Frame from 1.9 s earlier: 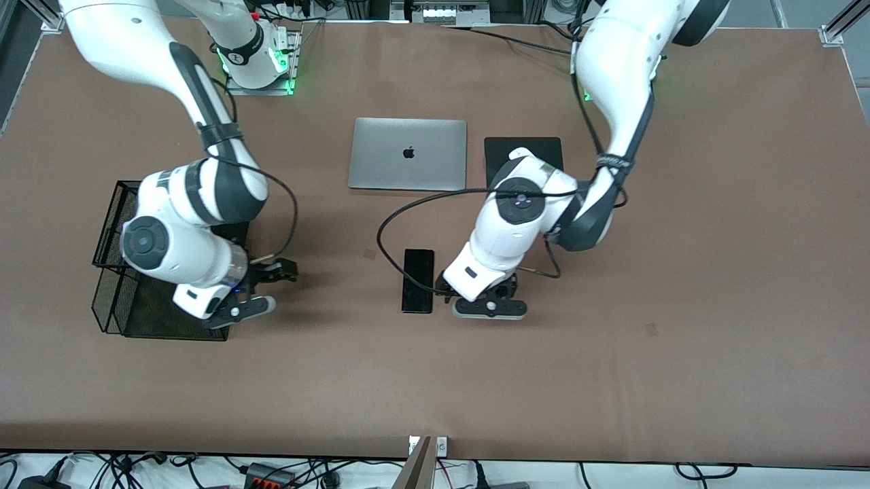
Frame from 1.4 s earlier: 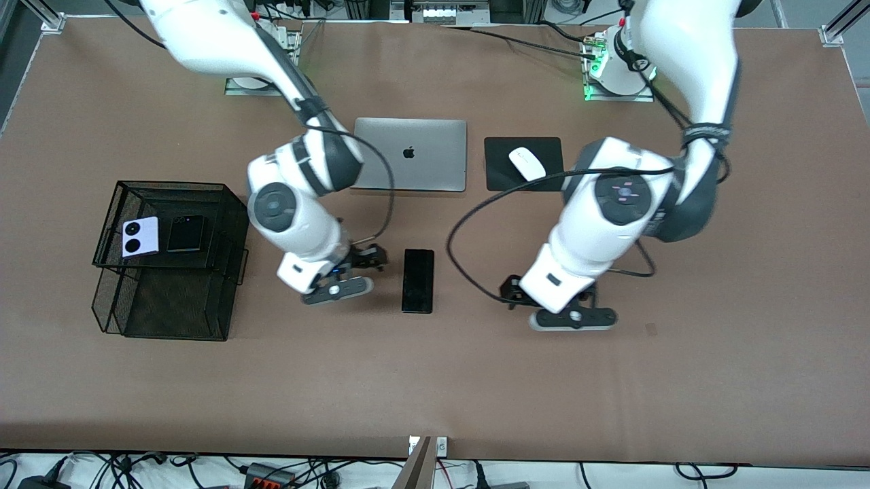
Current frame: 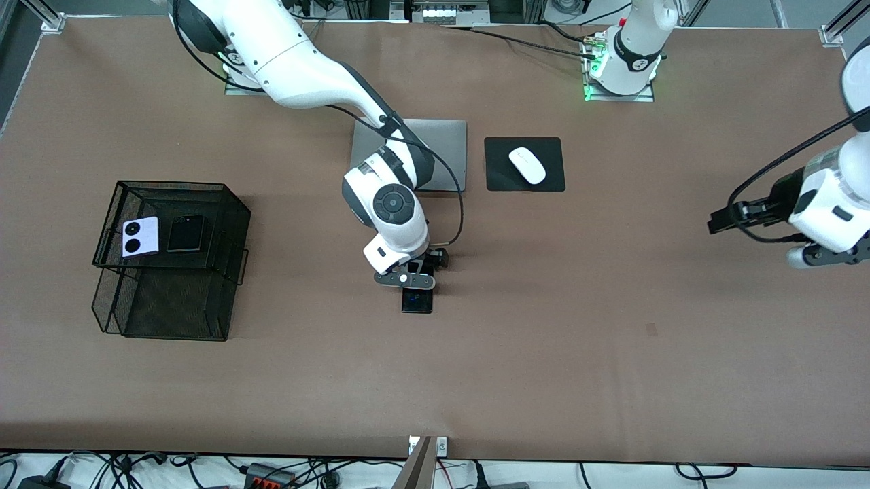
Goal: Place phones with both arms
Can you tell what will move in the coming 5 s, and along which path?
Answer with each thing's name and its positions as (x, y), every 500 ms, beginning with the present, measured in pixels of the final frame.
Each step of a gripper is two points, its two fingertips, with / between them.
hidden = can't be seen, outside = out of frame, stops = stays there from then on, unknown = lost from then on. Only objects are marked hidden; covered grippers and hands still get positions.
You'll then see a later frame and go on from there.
black smartphone: (417, 281) (417, 281) (417, 281) (417, 282) (381, 291) (315, 307) (249, 322) (208, 319) (177, 308) (165, 302) (163, 300)
robot's left gripper: (710, 229)/(759, 222) (718, 216)/(768, 211) stops
robot's right gripper: (399, 264)/(434, 267) (399, 264)/(434, 267) (400, 264)/(434, 268) (404, 266)/(432, 269) (403, 273)/(432, 276) (336, 298)/(369, 302) (229, 303)/(264, 297) (163, 308)/(195, 289) (137, 306)/(160, 278) (137, 311)/(151, 279) (136, 310)/(148, 279)

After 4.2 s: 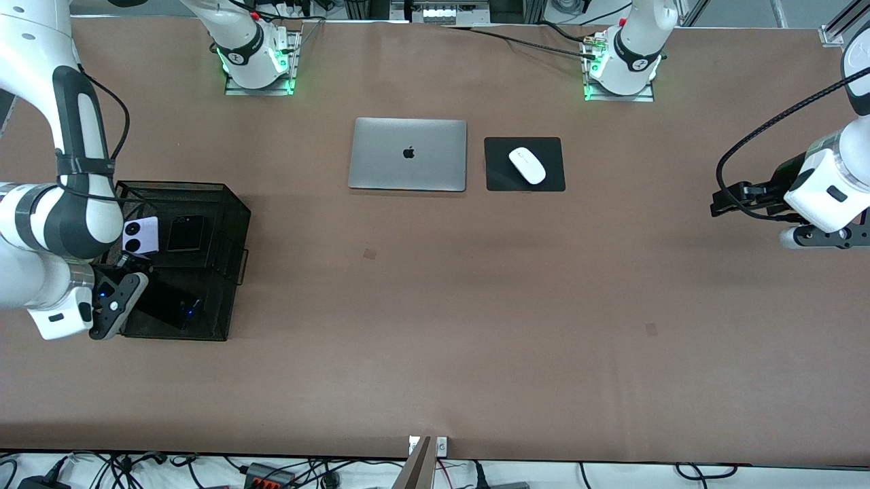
robot's right gripper: (134, 306)/(154, 276) (138, 310)/(150, 278) (137, 310)/(149, 279) (137, 311)/(148, 280) (136, 316)/(150, 278) (126, 323)/(142, 283) (112, 321)/(130, 280) (105, 299)/(137, 262) (120, 286)/(162, 267) (129, 262)/(175, 260) (54, 230)/(110, 229)

